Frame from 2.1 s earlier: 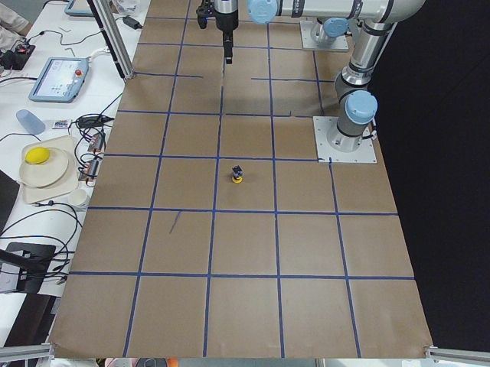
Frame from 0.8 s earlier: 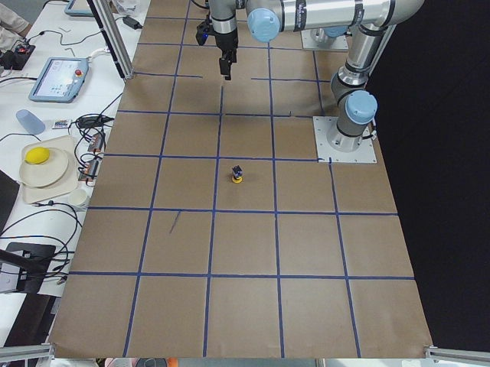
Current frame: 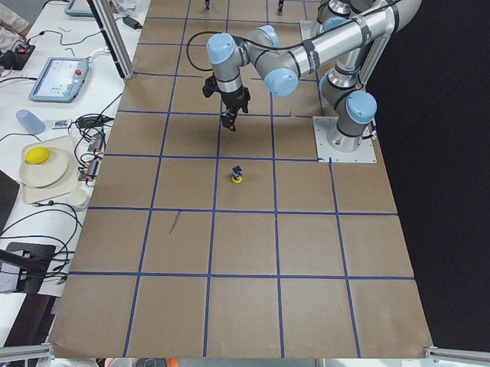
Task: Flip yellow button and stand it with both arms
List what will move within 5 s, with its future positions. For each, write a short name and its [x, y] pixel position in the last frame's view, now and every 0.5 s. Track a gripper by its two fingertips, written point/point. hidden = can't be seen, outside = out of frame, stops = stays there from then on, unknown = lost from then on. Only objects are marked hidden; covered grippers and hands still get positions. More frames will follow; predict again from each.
yellow push button with black body: [237, 174] [237, 174] [237, 174] [238, 175] [238, 175] [238, 162] [239, 138] [240, 104] [239, 47] hidden hidden
robot's left gripper: [234, 127]/[245, 110] [234, 156]/[248, 140] [233, 177]/[249, 164] [230, 177]/[247, 165] [231, 175]/[245, 165] [234, 171]/[241, 167] [233, 144]/[239, 140] [237, 99]/[240, 92] [236, 59]/[237, 50] [236, 23]/[235, 14] [236, 5]/outside

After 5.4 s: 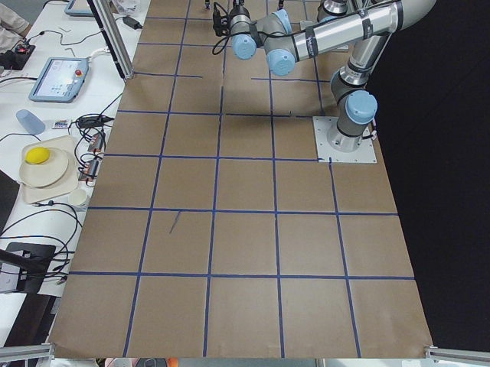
robot's left gripper: [236, 4]/outside [235, 3]/outside [235, 2]/outside [235, 2]/outside [235, 2]/outside [236, 1]/outside [236, 7]/outside [239, 27]/[237, 6] [233, 60]/[233, 39] [228, 71]/[230, 54] [228, 70]/[231, 55]

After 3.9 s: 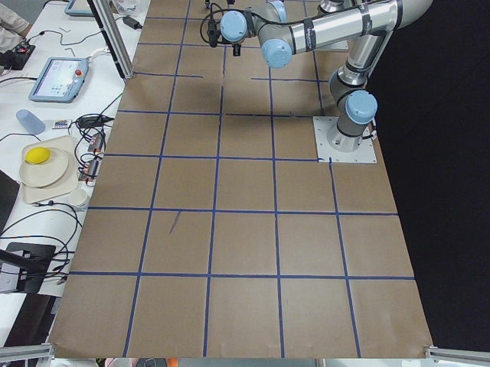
robot's left gripper: [235, 55]/[234, 34] [228, 71]/[230, 53] [228, 70]/[232, 55] [227, 71]/[229, 55] stops
robot's right gripper: outside outside outside outside outside outside [234, 0]/outside outside outside outside outside

